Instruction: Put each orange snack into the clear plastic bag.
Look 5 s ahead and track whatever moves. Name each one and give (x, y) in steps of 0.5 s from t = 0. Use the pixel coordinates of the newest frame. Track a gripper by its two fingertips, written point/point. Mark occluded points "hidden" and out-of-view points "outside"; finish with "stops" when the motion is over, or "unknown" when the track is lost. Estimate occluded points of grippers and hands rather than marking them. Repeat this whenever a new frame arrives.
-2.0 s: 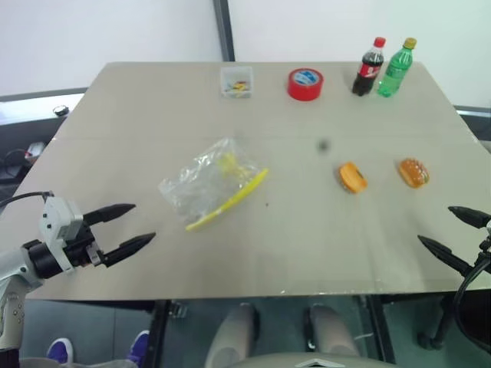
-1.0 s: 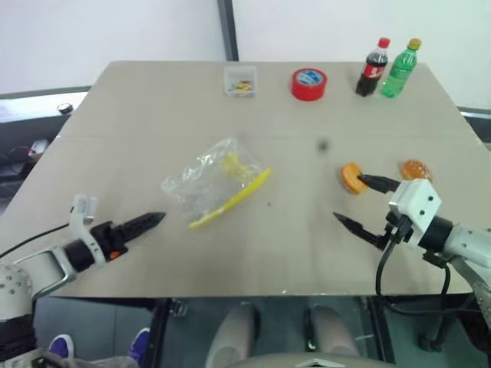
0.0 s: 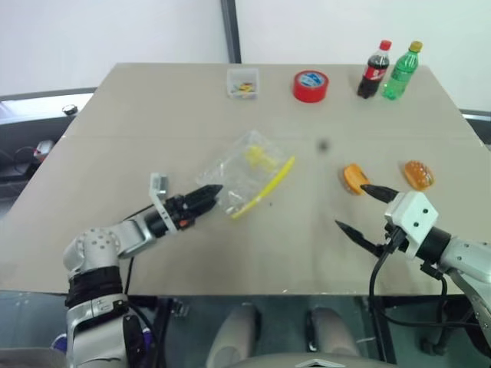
clear plastic bag with yellow zip: (247, 172) (253, 166) (259, 161) (257, 161) (251, 166) (247, 167) (255, 148) (272, 132) (258, 135) (255, 133) (255, 140)
orange toy bun: (356, 179) (355, 178) (353, 178) (350, 177) (346, 175) stops
orange sesame toy bun: (418, 175) (417, 174) (416, 174) (413, 172) (407, 169) stops
left gripper: (217, 201)/(223, 186) (224, 192)/(230, 178) (231, 184)/(237, 174) (232, 178)/(237, 172) (229, 177)/(232, 173) (225, 177)/(227, 174) (222, 174)/(225, 172) (245, 152)/(256, 173) (255, 143)/(264, 162) (252, 141)/(254, 147) (239, 142)/(241, 147)
right gripper: (360, 186)/(335, 220) (360, 184)/(334, 216) (360, 181)/(333, 212) (342, 175)/(318, 207) (304, 160)/(288, 194) (277, 150)/(273, 177) (290, 136)/(289, 143) (305, 127)/(302, 132) (289, 127)/(286, 133) (291, 139)/(288, 143) (294, 137)/(291, 142)

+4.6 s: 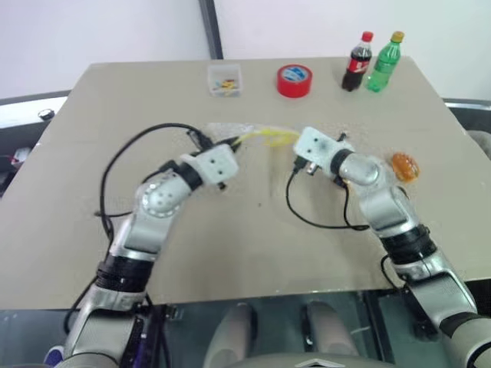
clear plastic bag with yellow zip: (257, 136) (255, 141) (253, 146) (245, 149) (241, 143) (243, 139) (245, 139) (235, 154) (241, 163) (244, 164) (256, 153)
orange toy bun: (344, 174) (344, 174) (344, 174) (344, 174) hidden hidden (297, 149) (283, 157) (278, 154) (273, 159) (291, 143)
left gripper: (240, 136)/(242, 141) (239, 144)/(240, 148) (238, 151)/(239, 156) (231, 157)/(233, 162) (225, 153)/(227, 157) (225, 148)/(228, 152) (230, 148)/(233, 151) (242, 167)/(244, 171) (243, 191)/(245, 195) (244, 184)/(246, 189) (244, 169)/(246, 174)
right gripper: (299, 136)/(296, 140) (293, 137)/(290, 142) (287, 139)/(283, 144) (278, 140)/(270, 153) (308, 136)/(291, 161) (322, 137)/(302, 158) (304, 143)/(286, 150) (291, 151)/(275, 162) (283, 149)/(272, 160) (281, 156)/(270, 169) (298, 143)/(286, 155)

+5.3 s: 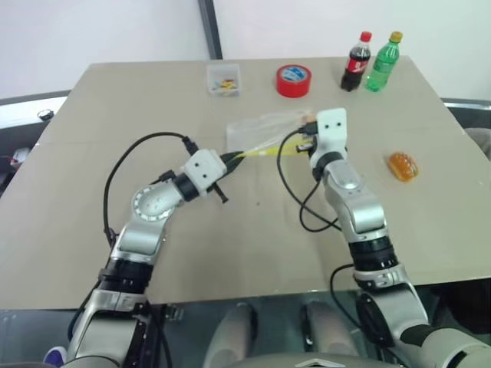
clear plastic bag with yellow zip: (271, 134) (263, 158) (256, 159) (260, 152) (259, 151) (259, 150) (261, 150) (252, 157) (245, 163) (238, 168) (233, 168)
orange toy bun: (310, 123) (295, 154) (278, 156) (278, 159) (278, 161) (278, 161) (279, 159) (274, 157) (266, 158) (255, 160) (248, 167)
orange sesame toy bun: (402, 166) (402, 166) (405, 167) (404, 167) (404, 167) (404, 164) (318, 161) (286, 166) (282, 170) (269, 171) (257, 168)
left gripper: (243, 151)/(245, 156) (246, 173)/(248, 177) (241, 174)/(242, 179) (232, 153)/(235, 156) (235, 151)/(237, 154) (235, 149)/(237, 153) (237, 154)/(239, 157) (239, 168)/(241, 172) (237, 183)/(240, 187) (238, 190)/(240, 195) (235, 186)/(237, 190)
right gripper: (315, 123)/(302, 132) (302, 152)/(289, 164) (288, 158)/(265, 173) (319, 146)/(294, 171) (399, 155)/(375, 168) (413, 157)/(396, 167) (327, 156)/(311, 166) (296, 162)/(281, 173) (288, 165)/(273, 173) (273, 163)/(258, 172) (270, 165)/(255, 176)

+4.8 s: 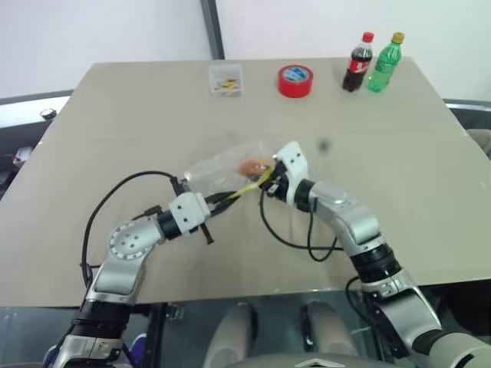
clear plastic bag with yellow zip: (232, 169) (236, 167) (239, 164) (246, 161) (259, 158) (272, 155) (279, 154) (281, 159) stops
orange toy bun: (250, 167) (244, 168) (239, 168) (241, 168) (253, 165) (265, 163) (271, 163) stops
orange sesame toy bun: (258, 168) (256, 168) (253, 169) (257, 167) (268, 163) (279, 159) (285, 159) stops
left gripper: (239, 192)/(240, 195) (230, 178)/(233, 181) (221, 164)/(225, 167) (222, 156)/(227, 159) (231, 149)/(235, 153) (239, 142)/(244, 147) (245, 155)/(248, 159) (249, 159)/(252, 163) stops
right gripper: (263, 167)/(249, 176) (280, 161)/(265, 175) (297, 155)/(281, 174) (310, 155)/(296, 174) (325, 153)/(315, 168) (339, 151)/(335, 161) (319, 159)/(311, 178) (269, 150)/(266, 175) (263, 153)/(262, 162) (261, 151)/(260, 161) (259, 150)/(260, 159)

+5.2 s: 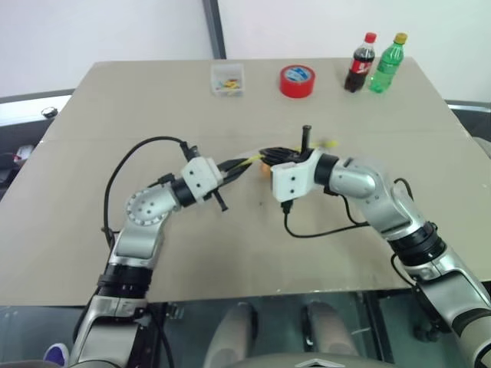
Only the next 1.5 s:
orange toy bun: (272, 166) (273, 169) (279, 167) (285, 164)
left gripper: (249, 158)/(252, 163) (252, 149)/(254, 153) (252, 140)/(254, 145) (252, 131)/(254, 136)
right gripper: (259, 151)/(260, 157) (285, 140)/(285, 146) (307, 129)/(307, 136) (329, 119)/(329, 126)

